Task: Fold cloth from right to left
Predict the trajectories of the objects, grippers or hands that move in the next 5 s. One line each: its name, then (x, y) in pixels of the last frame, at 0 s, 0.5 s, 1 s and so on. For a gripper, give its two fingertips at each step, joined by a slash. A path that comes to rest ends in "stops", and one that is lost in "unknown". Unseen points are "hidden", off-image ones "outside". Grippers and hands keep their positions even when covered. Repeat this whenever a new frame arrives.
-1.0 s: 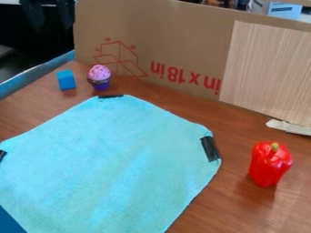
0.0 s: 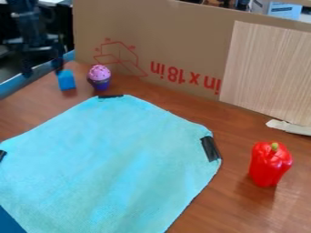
black robot gripper: (27, 77)/(58, 73) (7, 105)/(35, 102) (2, 136)/(23, 132) (0, 155)/(18, 151) (0, 164)/(10, 158) (0, 167)/(1, 160) outside outside outside outside outside

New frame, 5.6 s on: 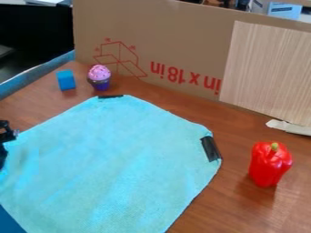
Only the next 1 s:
light blue cloth: (104, 166) (111, 165) (130, 165)
black robot gripper: (0, 171)/(0, 169) (26, 147)/(34, 146) (96, 132)/(104, 131)

